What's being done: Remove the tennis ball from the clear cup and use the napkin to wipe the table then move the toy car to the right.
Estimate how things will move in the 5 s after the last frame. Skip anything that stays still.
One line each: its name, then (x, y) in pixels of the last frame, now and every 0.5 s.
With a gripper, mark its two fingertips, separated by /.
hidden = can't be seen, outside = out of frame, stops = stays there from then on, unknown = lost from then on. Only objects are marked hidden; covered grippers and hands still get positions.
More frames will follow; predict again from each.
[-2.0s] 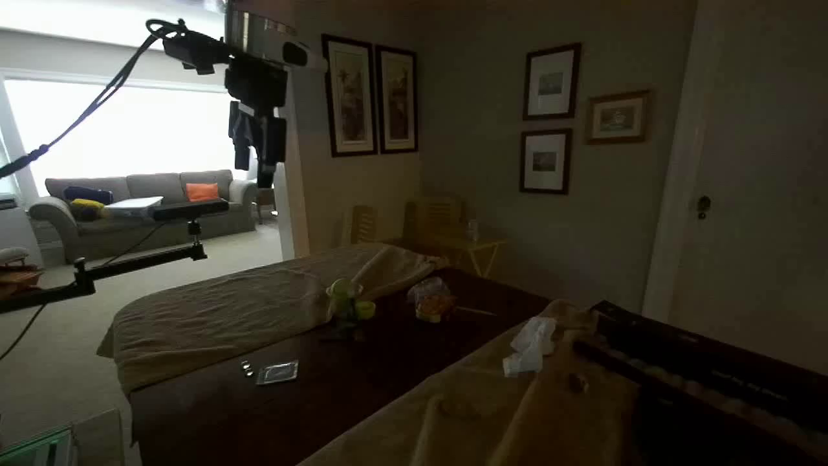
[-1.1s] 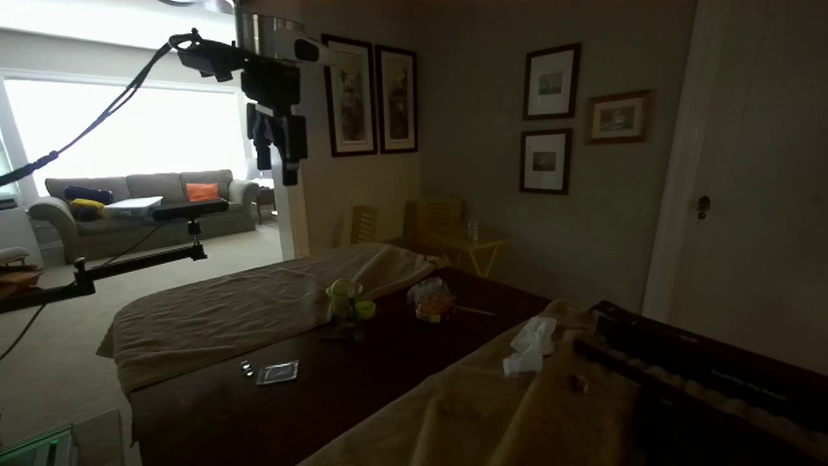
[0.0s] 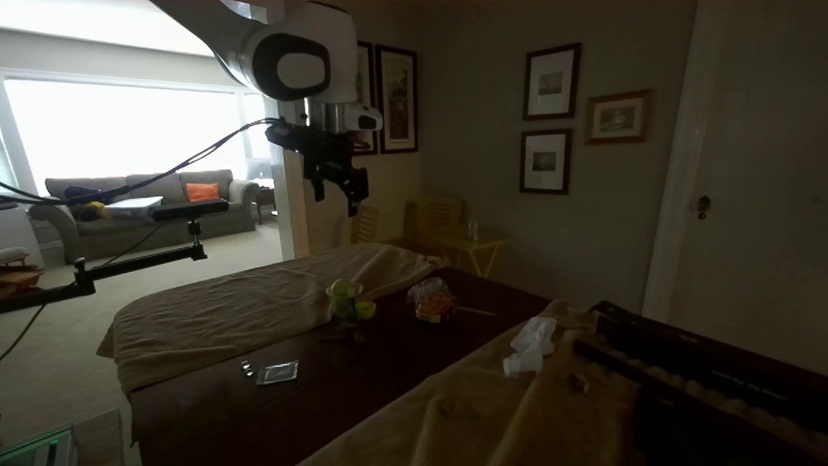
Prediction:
gripper: (353, 215)/(323, 201) (363, 227)/(333, 213) (369, 240)/(340, 225) (357, 249)/(328, 234) (342, 259)/(312, 243) (348, 264)/(318, 248) (353, 273)/(322, 263) (359, 265)/(329, 261) (360, 275)/(331, 271) stops

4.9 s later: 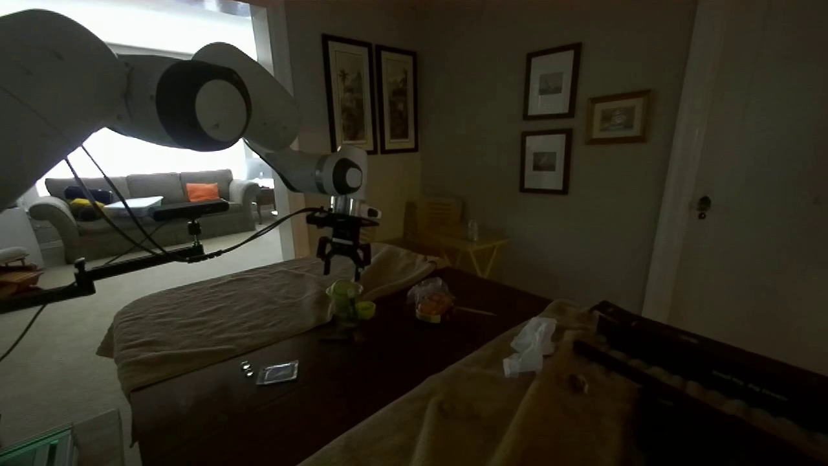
yellow tennis ball: (342, 291) (342, 291) (341, 291) (338, 290) (334, 289) (329, 288) (328, 287) (336, 287) (347, 280) stops
clear cup: (344, 306) (344, 306) (343, 306) (341, 305) (338, 304) (329, 302) (325, 300) (333, 302) (342, 304) stops
gripper: (357, 279)/(329, 274) (357, 282)/(330, 276) (355, 291)/(328, 284) (347, 294)/(327, 288) (348, 291)/(328, 285) (339, 291)/(319, 285) (340, 290)/(320, 284) (347, 288)/(327, 283) (361, 279)/(340, 282) (358, 270)/(337, 276) (362, 271)/(341, 277)

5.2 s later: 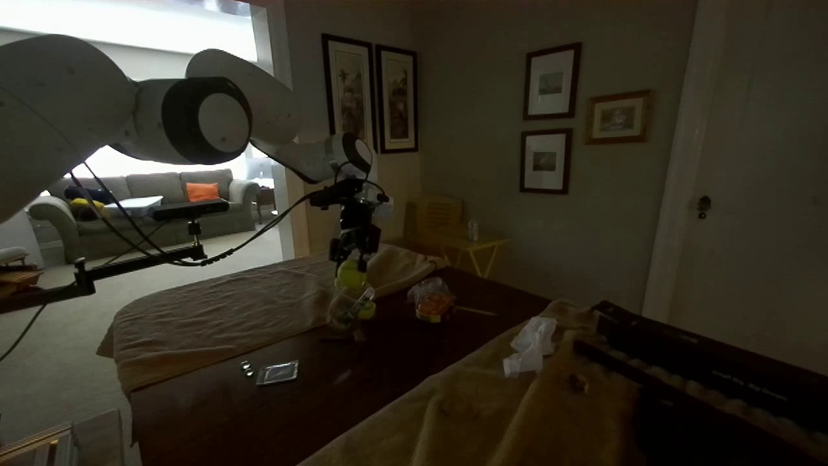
yellow tennis ball: (351, 276) (354, 289) (358, 303) (380, 317) (467, 324) (521, 304) (537, 287) hidden hidden hidden hidden
clear cup: (348, 300) (350, 310) (353, 321) (354, 332) (353, 343) stops
gripper: (362, 271)/(342, 277) (364, 270)/(343, 276) (364, 272)/(344, 277) (366, 269)/(342, 275) (358, 274)/(349, 276) (373, 273)/(358, 273) (395, 282)/(368, 276) (411, 292)/(385, 285) (426, 298)/(401, 286) (455, 318)/(432, 309) (494, 346)/(472, 334)

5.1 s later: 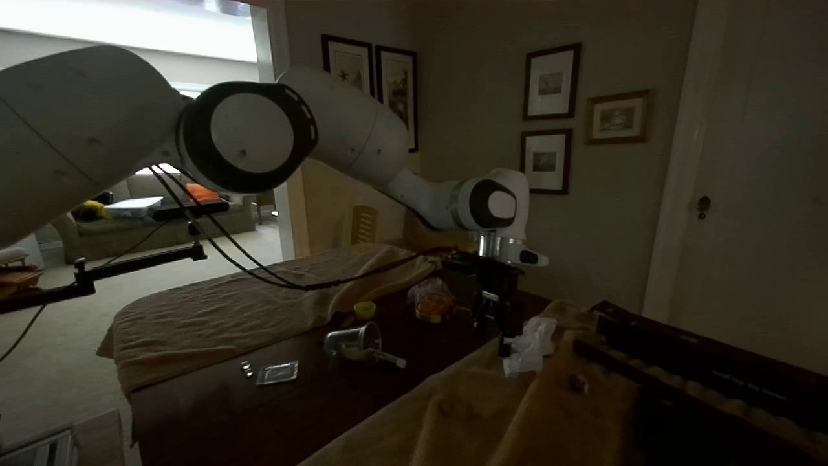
gripper: (504, 356)/(481, 343) (519, 372)/(496, 353) (539, 368)/(513, 351) (563, 363)/(534, 347) (557, 346)/(525, 330) (550, 351)/(512, 338) (550, 354)/(509, 350) (558, 343)/(518, 341) (565, 335)/(532, 332) (536, 336)/(525, 335) (523, 329)/(522, 329)

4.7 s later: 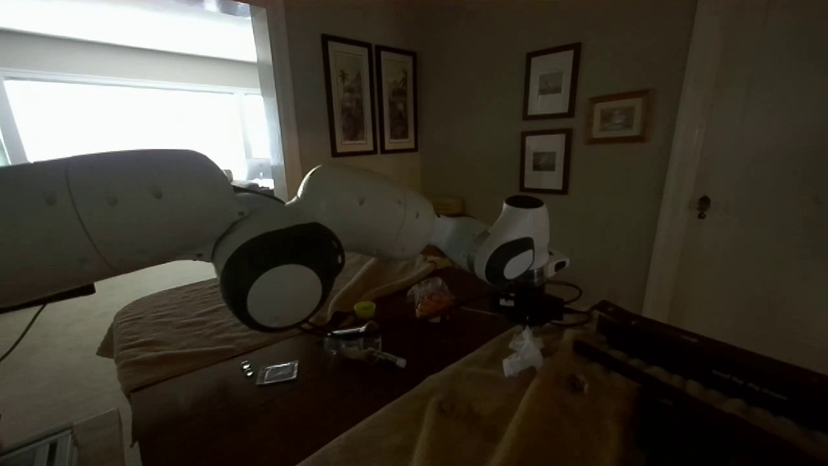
white napkin: (523, 353) (519, 327) (485, 306) (467, 327) (459, 340) (442, 337) (452, 343) (477, 354) (457, 346) (451, 345) (461, 351)
gripper: (528, 336)/(527, 336) (517, 309)/(516, 309) (478, 286)/(477, 286) (460, 313)/(459, 313) (452, 330)/(451, 330) (427, 326)/(427, 326) (442, 334)/(441, 334) (480, 353)/(479, 352) (431, 330)/(431, 330) (459, 342)/(458, 342) (454, 342)/(454, 342)

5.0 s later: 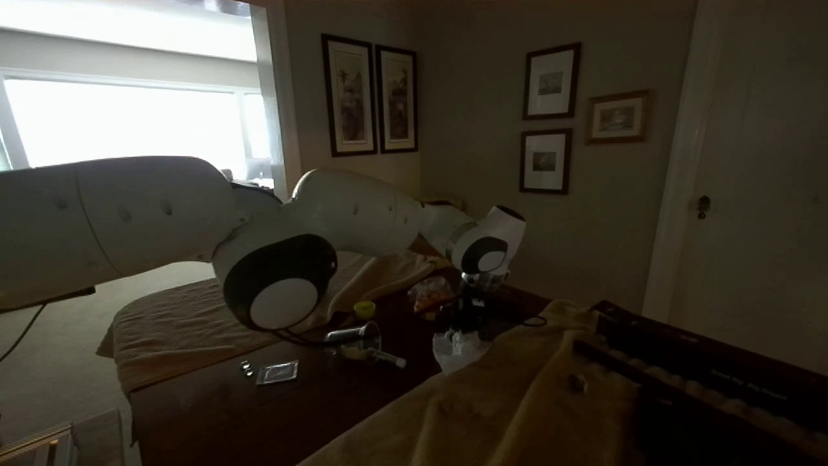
white napkin: (461, 351) (446, 345) (458, 351) (468, 342) (477, 334) (485, 326) (492, 318) (494, 327) (494, 338) (488, 343) (488, 343)
gripper: (454, 342)/(454, 342) (435, 335)/(435, 335) (453, 343)/(452, 343) (453, 343)/(452, 343) (465, 329)/(464, 329) (474, 306)/(473, 306) (480, 306)/(479, 306) (479, 308)/(479, 307) (487, 311)/(476, 310) (500, 311)/(470, 308) (496, 298)/(462, 299)

